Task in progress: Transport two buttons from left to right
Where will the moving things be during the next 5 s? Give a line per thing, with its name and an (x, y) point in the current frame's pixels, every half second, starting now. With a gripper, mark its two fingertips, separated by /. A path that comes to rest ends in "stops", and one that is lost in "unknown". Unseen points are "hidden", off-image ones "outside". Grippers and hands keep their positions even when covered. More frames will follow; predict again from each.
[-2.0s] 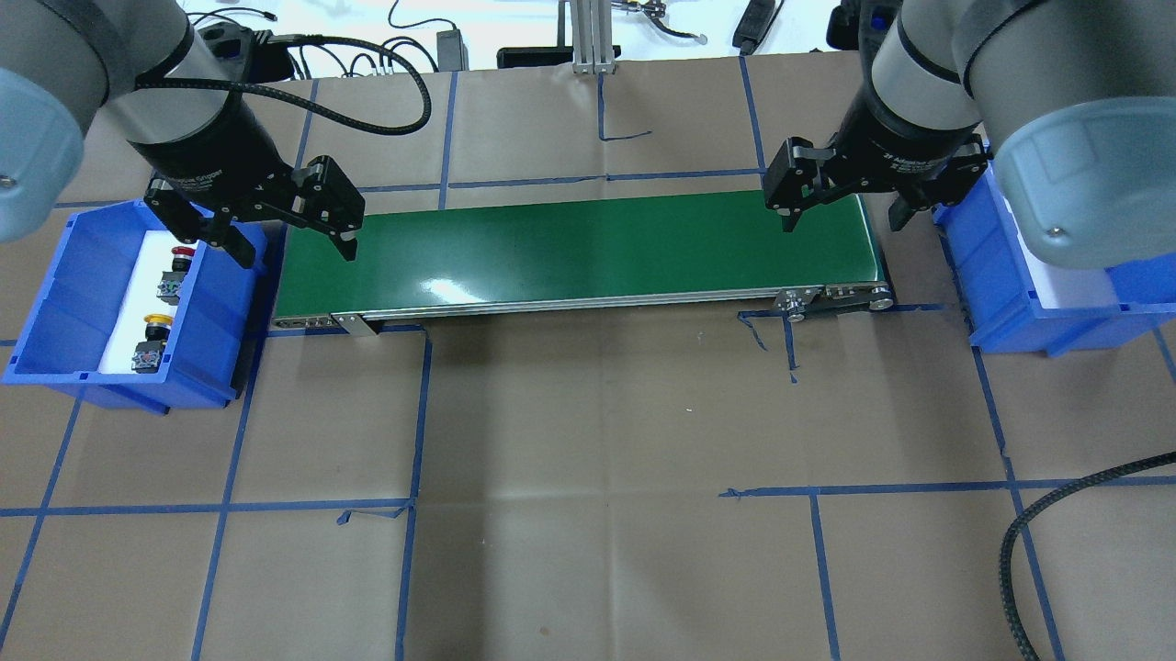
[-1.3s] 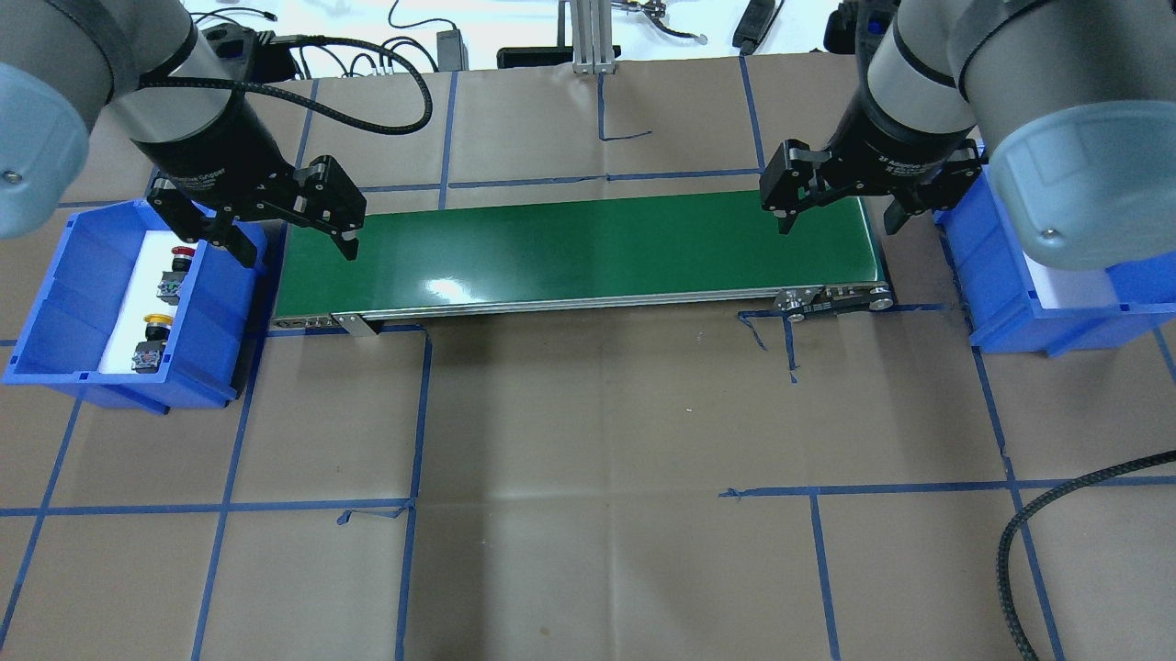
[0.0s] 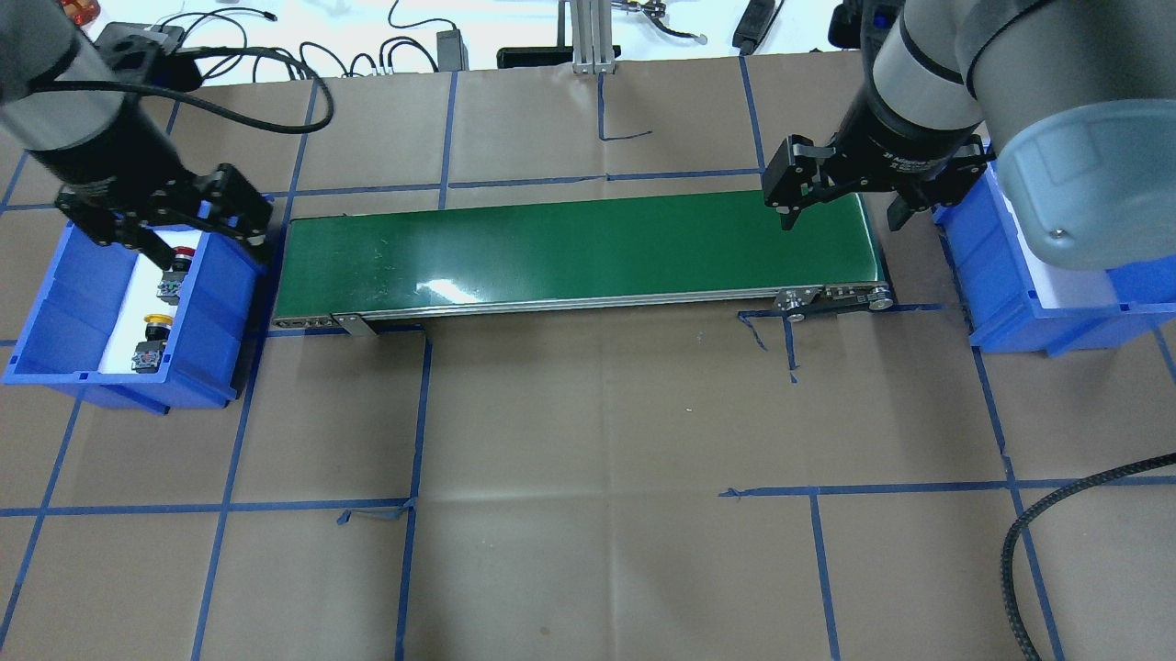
yellow-capped push button: (153, 343) (153, 343) (153, 343) (153, 343) (153, 343) (153, 343) (153, 343) (156, 330) (167, 282) (178, 234) (209, 196)
robot's left gripper: (152, 265)/(238, 259) (11, 298)/(85, 295) (21, 310)/(89, 309) (77, 327)/(141, 328) (103, 341)/(164, 342) (120, 345)/(180, 346) (132, 348)/(178, 348) (139, 343)/(164, 344) (86, 299)/(113, 300) (66, 227)/(95, 230) (208, 192)/(238, 195)

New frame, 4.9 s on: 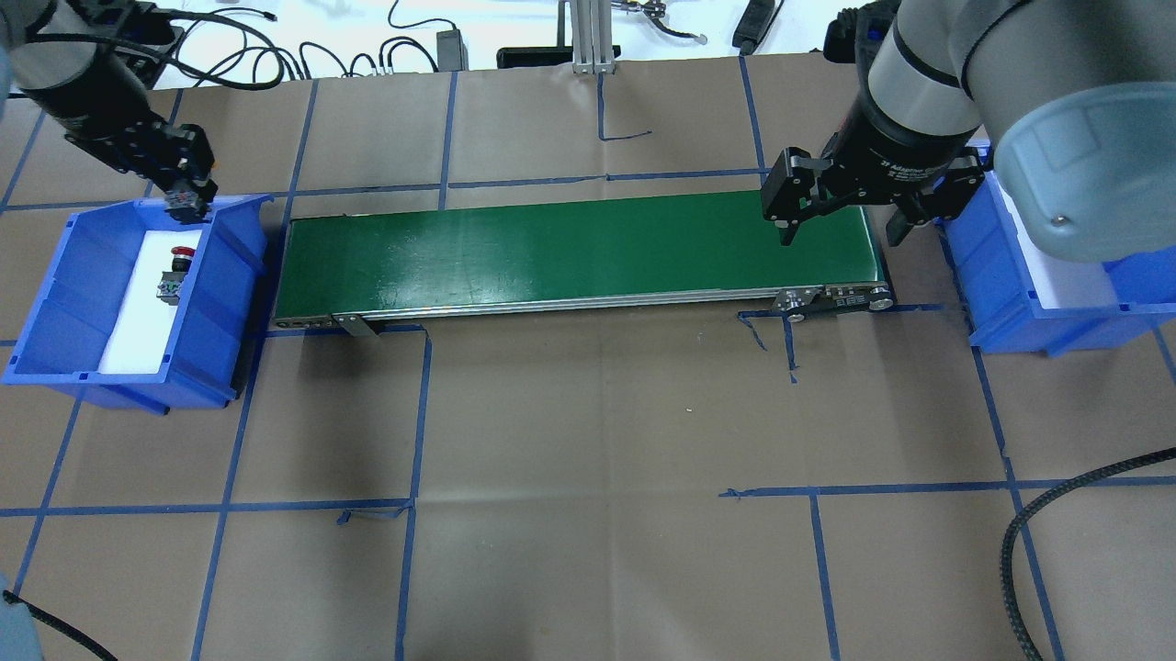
yellow-capped push button: (187, 195) (304, 204) (373, 228) (394, 246) (409, 252) (427, 250) (442, 248) (450, 248) (471, 245) (487, 243) (502, 242)
robot's left gripper: (177, 193)/(208, 196) (324, 202)/(354, 204) (367, 234)/(395, 235) (379, 248)/(407, 249) (351, 225)/(414, 228) (303, 166)/(376, 168) (219, 148)/(296, 146) (99, 172)/(171, 174) (50, 220)/(117, 223) (77, 239)/(141, 242) (122, 263)/(181, 266)

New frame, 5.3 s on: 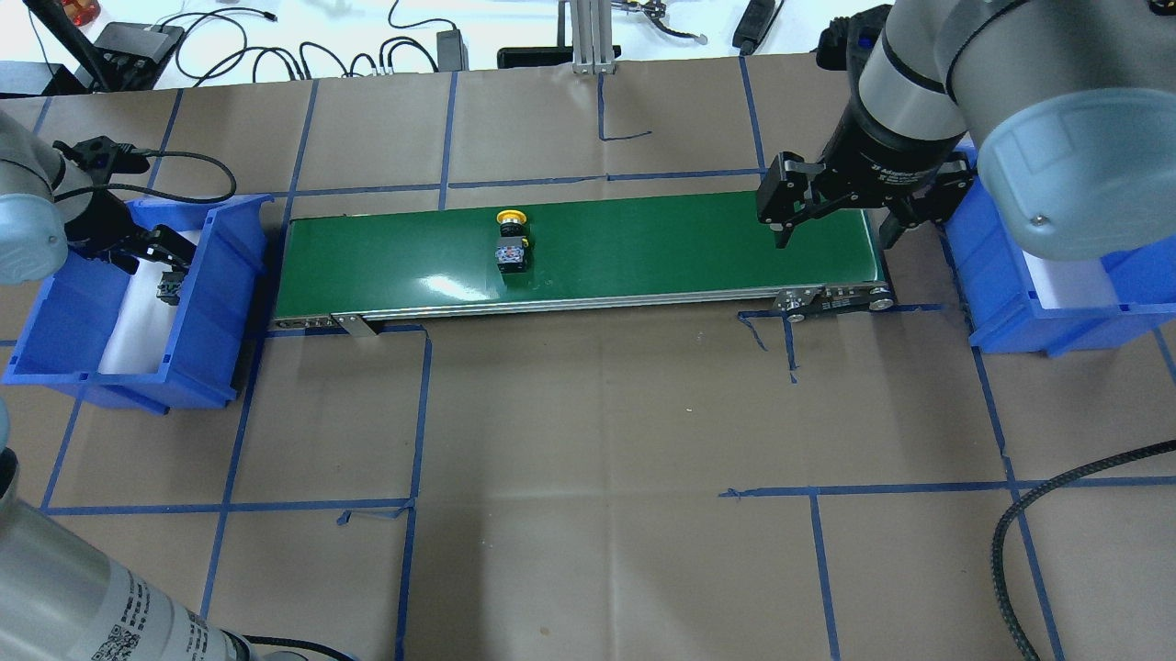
yellow-capped push button: (513, 242) (527, 241) (542, 239) (557, 238) (573, 237) (589, 236) (605, 234) (619, 233) (632, 233) (650, 232) (669, 231)
red-capped push button: (176, 274) (171, 269) (165, 265) (139, 243) (90, 202) (120, 173) (224, 174) (287, 195) (317, 227) (332, 243) (344, 256)
robot's left gripper: (135, 268)/(193, 271) (145, 270)/(198, 273) (165, 270)/(191, 272) (128, 234)/(154, 236) (57, 181)/(86, 183) (110, 165)/(138, 167) (223, 163)/(253, 163) (281, 189)/(311, 188) (315, 233)/(343, 232) (326, 251)/(352, 252) (316, 241)/(356, 242)
robot's right gripper: (783, 238)/(879, 240) (783, 238)/(879, 240) (783, 239)/(878, 241) (783, 239)/(878, 241) (781, 240)/(876, 242) (770, 227)/(865, 233) (768, 218)/(862, 225) (757, 203)/(843, 206) (747, 198)/(827, 200) (740, 195)/(816, 197) (739, 194)/(815, 195)

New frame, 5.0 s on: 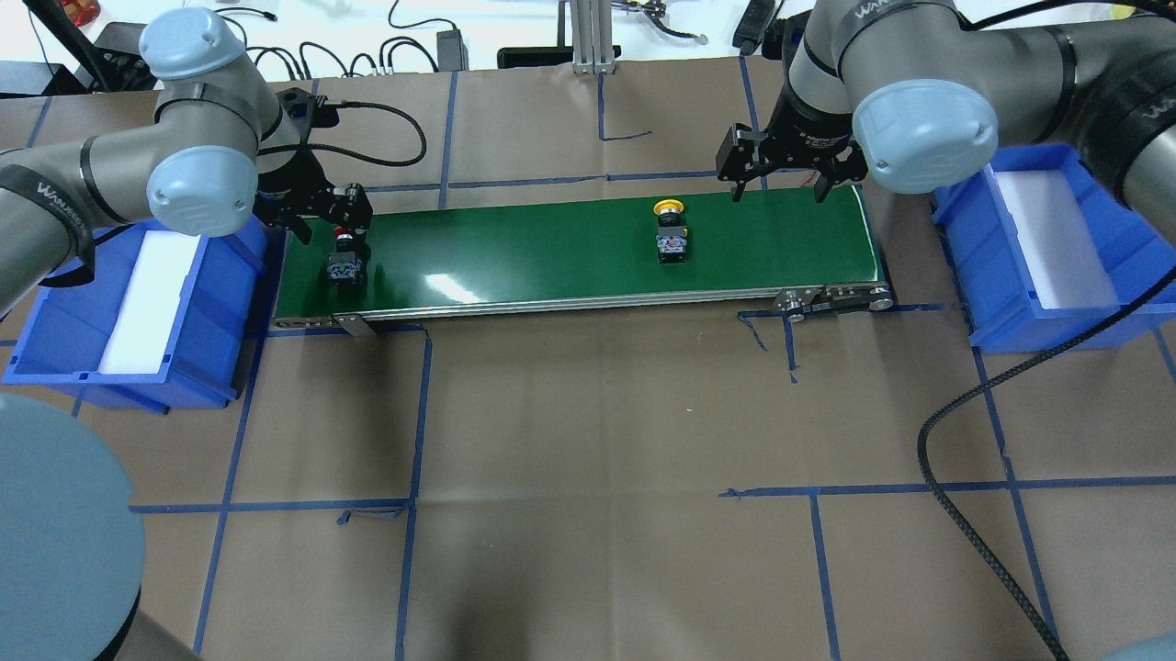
yellow-capped push button: (671, 231) (687, 230) (703, 229) (720, 228) (737, 227) (751, 226) (788, 209) (890, 169) (1073, 135) (1075, 184) (1050, 246)
red-capped push button: (346, 257) (363, 257) (380, 256) (396, 255) (412, 254) (426, 253) (441, 253) (459, 251) (472, 250) (487, 249) (502, 248)
robot's left gripper: (312, 237)/(357, 238) (281, 192)/(349, 194) (274, 190)/(353, 191) (251, 233)/(339, 233) (253, 258)/(341, 258) (249, 245)/(338, 245) (248, 230)/(337, 228) (247, 229)/(337, 225) (246, 228)/(338, 225) stops
robot's right gripper: (739, 193)/(815, 195) (739, 194)/(815, 196) (735, 200)/(809, 201) (724, 205)/(794, 207) (721, 216)/(787, 218) (723, 230)/(788, 231) (762, 229)/(794, 228) (863, 169)/(896, 168) (1072, 139)/(1110, 134) (1077, 206)/(1110, 203) (1027, 261)/(1056, 259)

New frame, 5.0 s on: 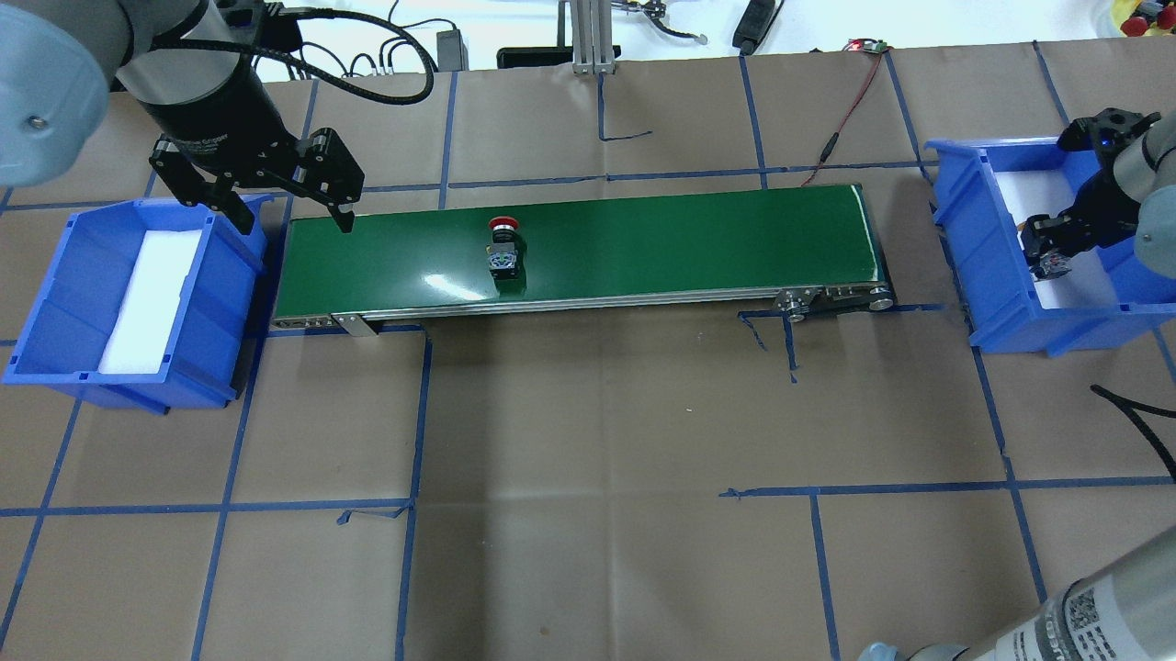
red-capped push button: (503, 248) (522, 247) (537, 246) (549, 246) (571, 244) (586, 242) (600, 242) (615, 241) (629, 240) (640, 239) (655, 239)
robot's right gripper: (1026, 264)/(1055, 262) (1028, 278)/(1058, 276) (1035, 281)/(1065, 279) (1026, 275)/(1090, 271) (1064, 222)/(1142, 213) (1092, 128)/outside (988, 108)/(1078, 104) (862, 118)/(952, 113) (841, 136)/(929, 129) (829, 160)/(914, 155) (801, 174)/(881, 172)

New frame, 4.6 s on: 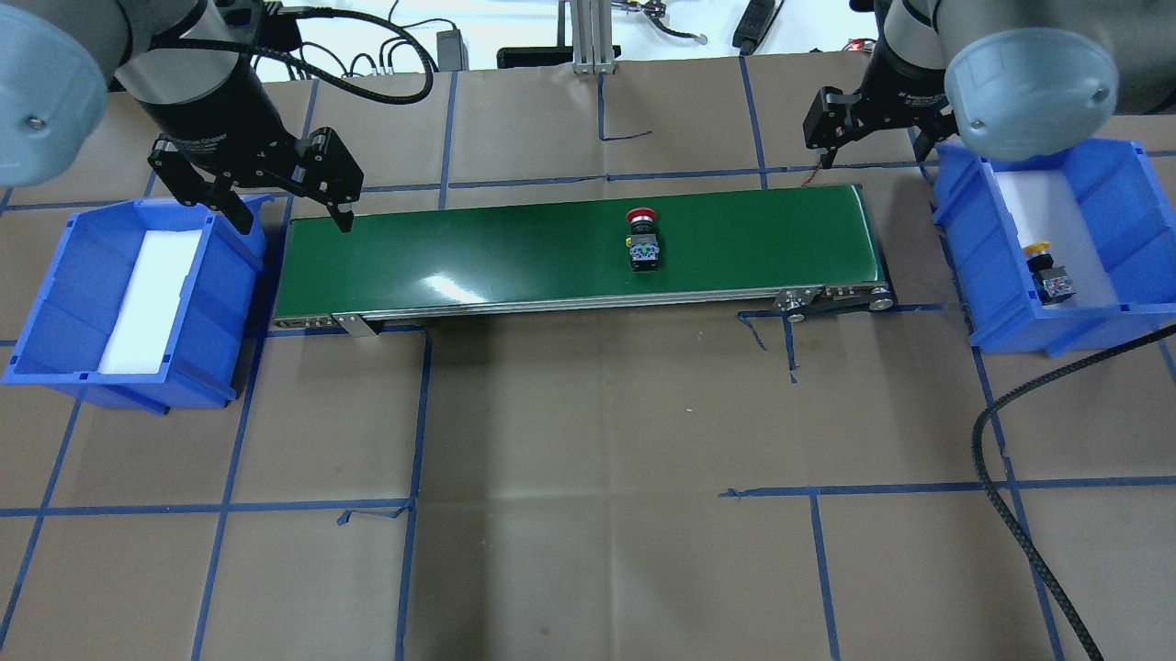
red-capped push button: (643, 239) (660, 239) (676, 237) (687, 237) (700, 236) (715, 235) (730, 234) (743, 233) (756, 231) (771, 230) (841, 195)
robot's right gripper: (825, 163)/(909, 157) (792, 176)/(869, 175) (763, 191)/(836, 190) (755, 201)/(824, 200) (742, 204)/(810, 205) (739, 210)/(806, 211) (739, 215)/(805, 216) (738, 220)/(803, 221) (737, 229)/(802, 230) (748, 239)/(791, 239) (789, 215)/(820, 213)

